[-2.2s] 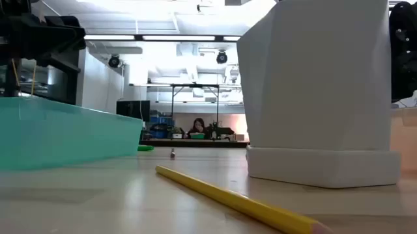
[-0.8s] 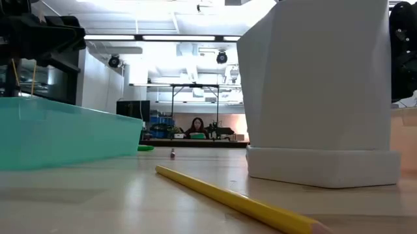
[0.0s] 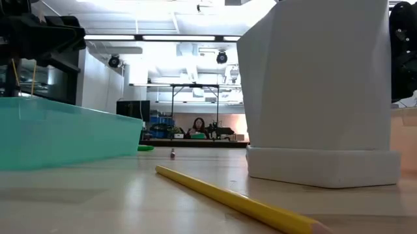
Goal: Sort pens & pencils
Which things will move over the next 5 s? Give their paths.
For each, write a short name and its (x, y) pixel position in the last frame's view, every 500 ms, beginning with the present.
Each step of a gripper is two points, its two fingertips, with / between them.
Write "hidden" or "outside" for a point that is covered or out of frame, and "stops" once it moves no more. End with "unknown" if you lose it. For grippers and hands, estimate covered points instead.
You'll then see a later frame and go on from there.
robot's left gripper: (86, 35)/(79, 36) (86, 35)/(79, 36) (86, 35)/(79, 36) (86, 12)/(80, 13) outside outside outside outside outside outside outside
robot's right gripper: (337, 111)/(326, 113) (337, 111)/(326, 113) (337, 110)/(326, 113) outside outside outside outside outside outside outside outside

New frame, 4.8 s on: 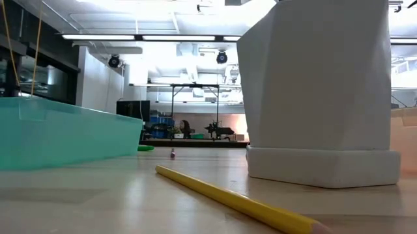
robot's left gripper: outside outside (120, 21)/(120, 17) (119, 57)/(120, 55) (123, 81)/(126, 79) (147, 81)/(150, 80) (169, 88)/(171, 87) (169, 94)/(171, 93) (166, 96)/(169, 95) stops
robot's right gripper: outside outside (247, 46)/(248, 47) (269, 104)/(274, 105) (272, 112)/(277, 113) (272, 110)/(278, 113) (266, 106)/(272, 110) (270, 119)/(276, 122) (282, 127)/(285, 129) (280, 128)/(282, 128) (279, 128)/(278, 127)

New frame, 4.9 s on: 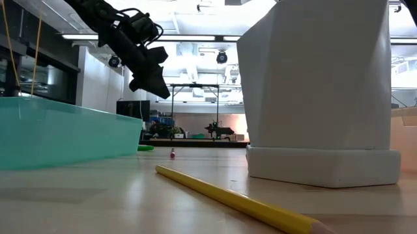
robot's right gripper: (278, 128)/(278, 127) (293, 136)/(290, 135) (288, 141)/(286, 140) (290, 151)/(287, 150) (288, 151)/(287, 150) (288, 151)/(286, 150) (292, 151)/(290, 151) (290, 151)/(288, 150) stops

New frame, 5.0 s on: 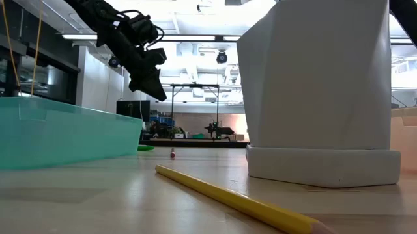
pink plastic knife: hidden hidden hidden (239, 103) (219, 74) (203, 36) (198, 26) (193, 16) (189, 9) (189, 7) (189, 4)
robot's left gripper: (163, 100)/(165, 98) (163, 99)/(165, 98) (164, 98)/(166, 97) (175, 89)/(176, 87) (174, 74)/(175, 72) (181, 38)/(182, 35) (185, 19)/(184, 14) (185, 16)/(184, 12) (185, 11)/(185, 6) (189, 5)/(188, 0) (189, 4)/(188, 1)
robot's right gripper: (287, 153)/(286, 152) (287, 152)/(287, 152) (258, 129)/(258, 129) (228, 105)/(228, 105) (208, 72)/(208, 72) (192, 26)/(192, 26) (184, 10)/(184, 11) (182, 2)/(182, 3) outside/(182, 1) outside outside

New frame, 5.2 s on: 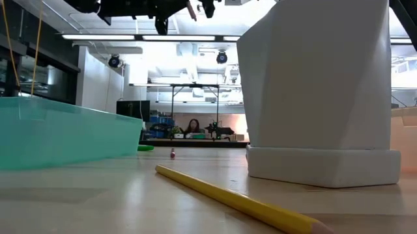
pink plastic knife: (188, 3) (188, 3) (187, 4) (172, 9) (131, 14) (99, 30) (74, 51) (65, 70) (56, 88) hidden hidden
robot's left gripper: (189, 3)/(188, 2) (189, 2)/(188, 1) (188, 5)/(188, 4) (172, 7)/(172, 6) (135, 9)/(134, 7) (91, 35)/(90, 33) (77, 56)/(76, 53) (70, 77)/(69, 75) (47, 99)/(47, 97) (46, 106)/(44, 100) (118, 82)/(118, 78)
robot's right gripper: outside outside outside/(184, 6) (207, 4)/(207, 13) (233, 15)/(232, 24) (247, 24)/(246, 33) (248, 28)/(248, 37) (249, 28)/(249, 37) (249, 28)/(249, 37) (249, 28)/(248, 37) (246, 24)/(245, 34)

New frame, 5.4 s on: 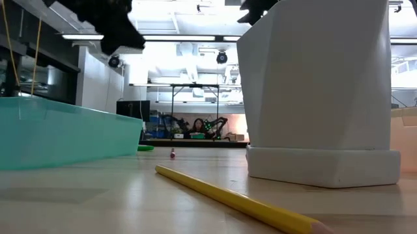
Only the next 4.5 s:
robot's right gripper: (235, 16)/(234, 25) (236, 54)/(235, 62) (237, 78)/(237, 83) (237, 44)/(238, 51) outside outside outside outside (299, 77)/(300, 81) (292, 113)/(292, 115)

